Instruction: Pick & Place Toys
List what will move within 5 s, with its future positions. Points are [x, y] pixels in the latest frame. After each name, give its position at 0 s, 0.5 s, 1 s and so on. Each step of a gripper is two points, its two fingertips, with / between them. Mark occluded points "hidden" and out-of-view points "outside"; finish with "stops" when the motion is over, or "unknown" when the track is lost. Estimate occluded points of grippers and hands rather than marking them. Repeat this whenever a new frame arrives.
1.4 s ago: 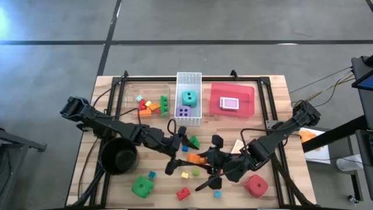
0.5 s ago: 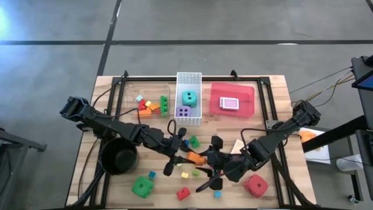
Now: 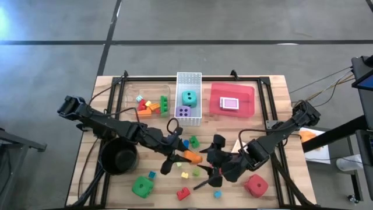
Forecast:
orange toy block: [193, 157] [179, 136] [165, 115] [154, 99] [154, 103] [154, 106] [153, 108] stops
robot's left gripper: [193, 155]/[191, 161] [180, 130]/[181, 135] [161, 99]/[164, 102] [150, 95]/[154, 97] [153, 97]/[157, 99] [154, 103]/[158, 105] stops
robot's right gripper: [198, 164]/[200, 152] [203, 160]/[207, 150] [208, 167]/[212, 158] stops

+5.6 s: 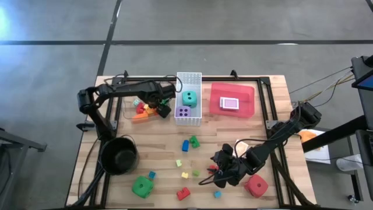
orange toy block: [152, 110] [157, 115] stops
red toy block: [216, 170] [216, 170] [216, 170] [216, 170] [216, 170] [216, 170] [216, 170] [216, 170] [216, 170] [214, 164] [203, 158]
clear plastic container of blocks: [146, 104] [149, 111] stops
robot's left gripper: [152, 104]/[158, 109] [157, 118]/[161, 126] [157, 118]/[163, 126] [167, 140]/[168, 145] [172, 147]/[173, 152] [178, 150]/[178, 155] [180, 145]/[181, 152] [181, 145]/[182, 152] [181, 145]/[182, 152] [181, 145]/[182, 152] [184, 143]/[186, 149]
robot's right gripper: [207, 169]/[210, 159] [211, 175]/[212, 165] [212, 175]/[213, 165] [213, 176]/[214, 166] [217, 176]/[218, 165] [217, 175]/[218, 165] [214, 177]/[214, 166] [213, 175]/[214, 166] [214, 173]/[214, 167] [212, 167]/[212, 161] [201, 159]/[202, 153]

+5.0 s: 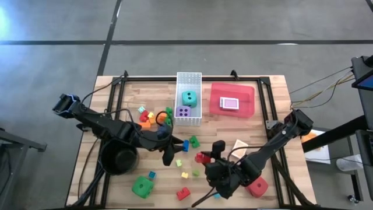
red toy block: [203, 158] [199, 153] [196, 150] [194, 148] [193, 147] [188, 145] [170, 120] hidden hidden [155, 111] [155, 112]
robot's left gripper: [184, 143]/[186, 149] [186, 143]/[189, 153] [194, 145]/[197, 156] [195, 145]/[198, 153] [196, 147]/[197, 150] [191, 145]/[193, 149] [171, 120]/[174, 123] [155, 106]/[159, 107] [152, 109]/[156, 111] [151, 113]/[155, 115] [151, 114]/[155, 116]
robot's right gripper: [201, 159]/[202, 153] [197, 153]/[198, 147] [194, 150]/[195, 143] [192, 149]/[194, 143] [191, 149]/[193, 143] [192, 155]/[197, 139] [202, 162]/[209, 146] [225, 166]/[232, 152] [231, 171]/[239, 158] stops

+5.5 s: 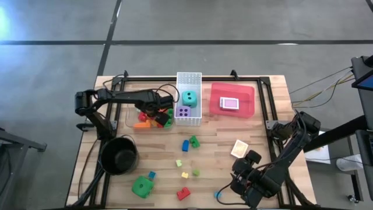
large red die: hidden hidden [256, 185] [255, 186] [255, 188] [254, 190] [252, 194] [248, 196] [240, 186] [231, 177] [218, 150]
robot's left gripper: [149, 112]/[157, 118] [147, 112]/[158, 121] [151, 113]/[160, 122] [160, 121]/[167, 132] [163, 123]/[170, 135] [163, 123]/[170, 135] [164, 124]/[171, 136] [165, 124]/[171, 136] [165, 124]/[171, 136] [165, 124]/[172, 136] [167, 126]/[172, 139]
robot's right gripper: [231, 173]/[239, 160] [232, 174]/[239, 160] [245, 180]/[253, 166] [254, 176]/[263, 163] [255, 183]/[262, 172] [252, 193]/[257, 184] [247, 199]/[252, 190] [244, 194]/[247, 190] [240, 188]/[240, 185] [234, 176]/[234, 173] [221, 149]/[222, 146]

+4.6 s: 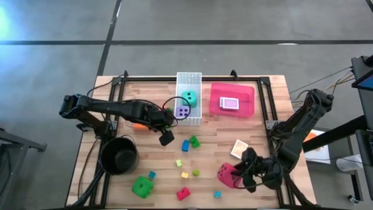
large red die: [230, 175] [215, 143] [207, 111] [202, 98] [197, 89] [193, 83] [193, 85] stops
robot's left gripper: [166, 124]/[172, 136] [167, 126]/[172, 139] [167, 124]/[171, 137] [168, 130]/[173, 144] stops
robot's right gripper: [231, 173]/[232, 170] [218, 143]/[219, 139] [210, 110]/[211, 106] [197, 90]/[198, 87] [192, 80]/[193, 77] [191, 82]/[191, 79] [191, 84]/[191, 81] [191, 83]/[191, 80] [191, 84]/[191, 81] [191, 88]/[192, 79] [191, 84]/[193, 73]

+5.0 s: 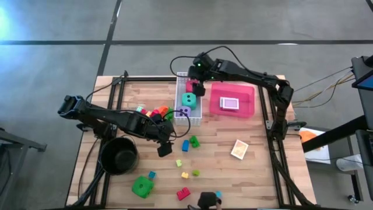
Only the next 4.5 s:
robot's right gripper: [191, 84]/[193, 73] [198, 100]/[200, 91] [218, 124]/[223, 114] [227, 134]/[237, 131] [231, 134]/[241, 135] [232, 141]/[243, 143] [224, 140]/[235, 140] [221, 136]/[231, 138] [225, 135]/[235, 140] [230, 143]/[241, 150]

